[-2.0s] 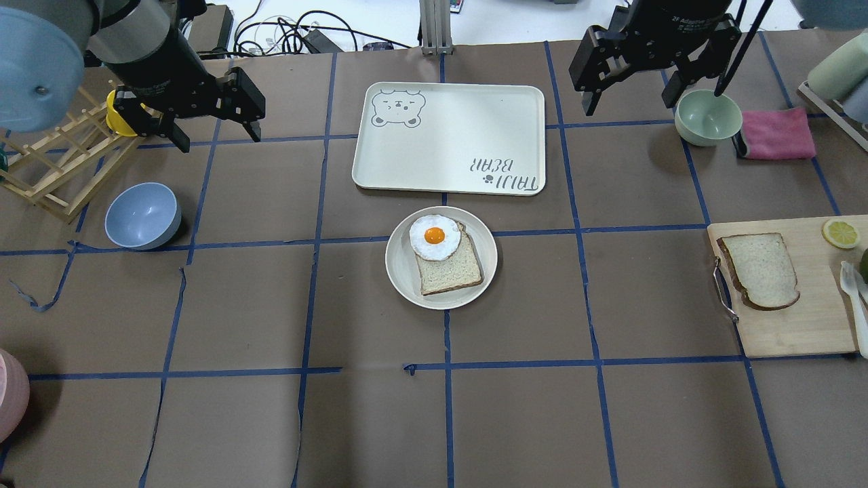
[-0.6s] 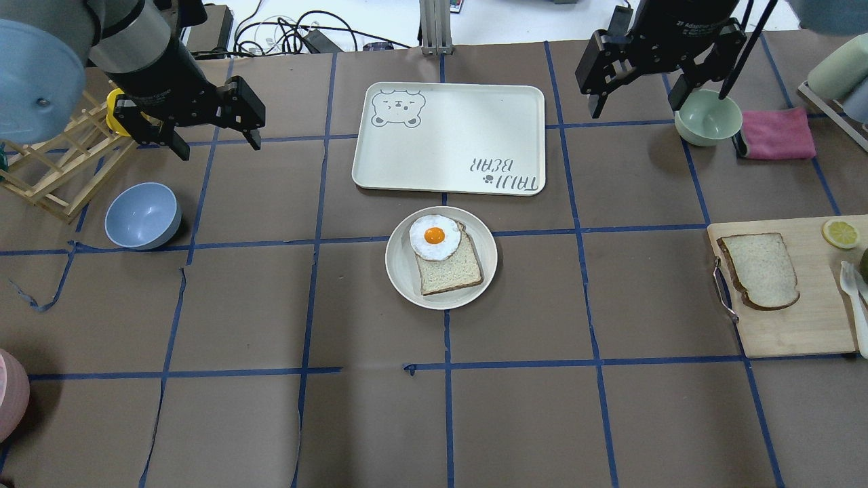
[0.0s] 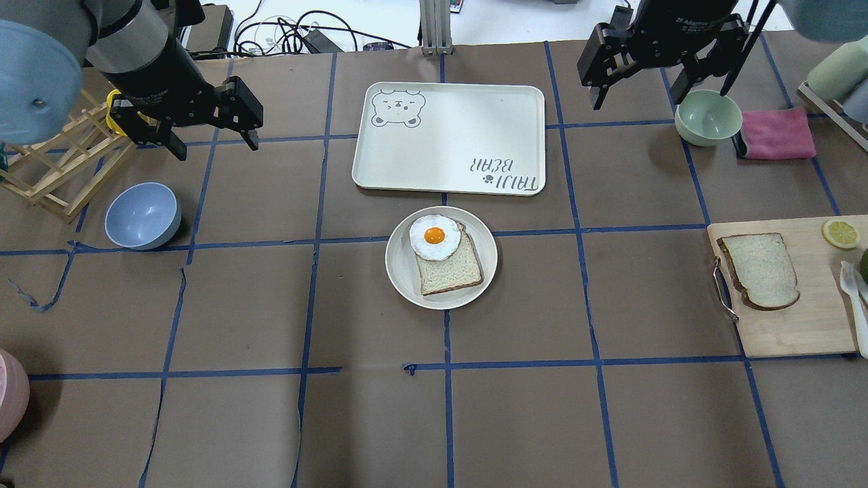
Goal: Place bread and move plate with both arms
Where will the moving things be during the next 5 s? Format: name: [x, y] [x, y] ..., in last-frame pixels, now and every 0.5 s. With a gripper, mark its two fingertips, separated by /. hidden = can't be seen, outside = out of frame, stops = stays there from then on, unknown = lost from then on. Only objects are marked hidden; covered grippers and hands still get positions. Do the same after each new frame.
robot's right gripper: [599, 100]/[673, 97] [604, 94]/[679, 89] [603, 113]/[676, 109] [691, 170]/[764, 162] [727, 224]/[793, 221] [714, 264]/[754, 263] [726, 261]/[740, 260] [729, 259]/[744, 257] [727, 262]/[742, 260] [732, 264]/[735, 263] [747, 260]/[750, 259]

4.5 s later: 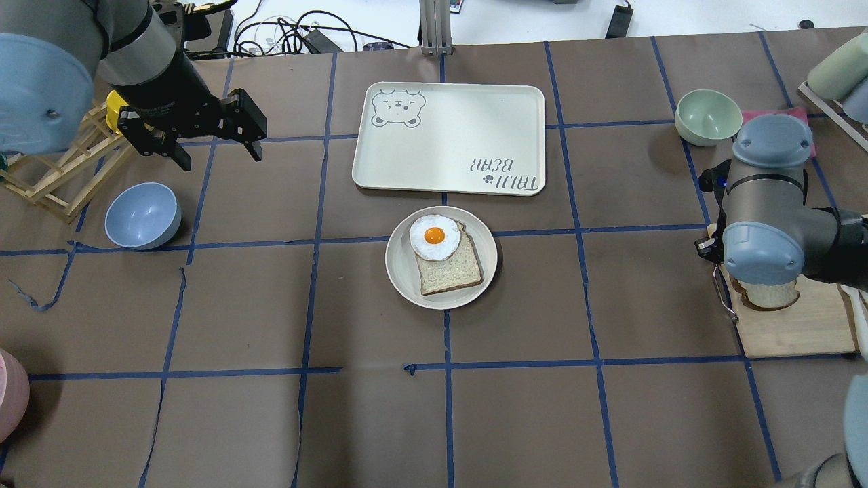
bread slice with dark crust: [759, 270] [766, 255] [773, 240] [693, 229] [610, 218] [529, 209] [471, 231] [449, 241] stops
robot's right gripper: [732, 264]/[735, 263] [747, 260]/[750, 259] [751, 225]/[753, 224] [674, 184]/[676, 184] [542, 175]/[545, 175] [449, 201]/[451, 200] [433, 215]/[435, 215] [433, 220]/[435, 220] [431, 229]/[434, 229] [417, 219]/[452, 214] [485, 168]/[543, 160]

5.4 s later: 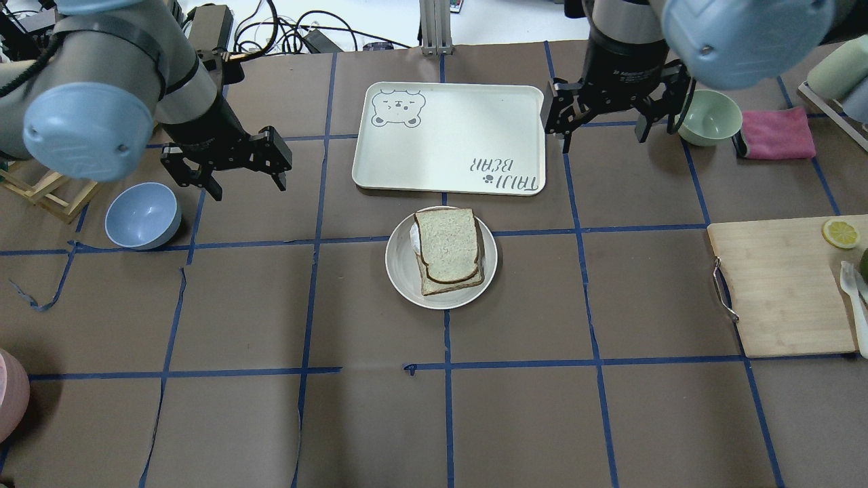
bread slice with dark crust: [449, 245] [449, 245] [449, 245] [449, 245] [449, 245] [440, 241] [442, 241] [430, 207] [430, 184] [449, 126] [459, 119]
round white plate: [441, 258] [441, 258] [441, 258] [441, 258] [441, 258] [436, 256] [438, 255] [419, 221] [418, 199] [438, 140] [451, 130]
square bread slice: [448, 260] [448, 260] [448, 260] [448, 260] [448, 260] [442, 258] [445, 258] [427, 223] [426, 202] [446, 144] [456, 134]
fried egg: [434, 237] [434, 237] [434, 237] [434, 237] [434, 237] [427, 236] [430, 236] [414, 197] [414, 176] [434, 121] [445, 115]
robot's left gripper: [218, 193]/[277, 183] [285, 236]/[337, 225] [335, 248]/[380, 238] [358, 259]/[393, 251] [371, 268]/[398, 261] [383, 267]/[388, 266] [380, 253]/[385, 252] [364, 221]/[366, 220] [360, 172]/[362, 172] [387, 143]/[389, 143] [403, 135]/[405, 134]
robot's right gripper: [564, 145]/[632, 137] [588, 126]/[659, 118] [593, 108]/[663, 98] [592, 98]/[662, 87] [587, 111]/[657, 102] [591, 113]/[661, 105] stops

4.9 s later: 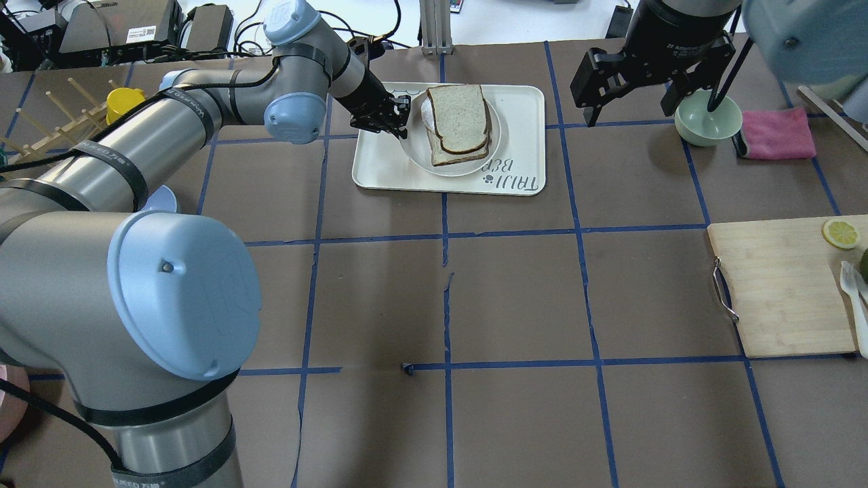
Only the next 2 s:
robot's left gripper: [403, 135]/[404, 134] [395, 132]/[414, 125] [347, 114]/[391, 102] [257, 111]/[313, 103] [211, 147]/[274, 139]

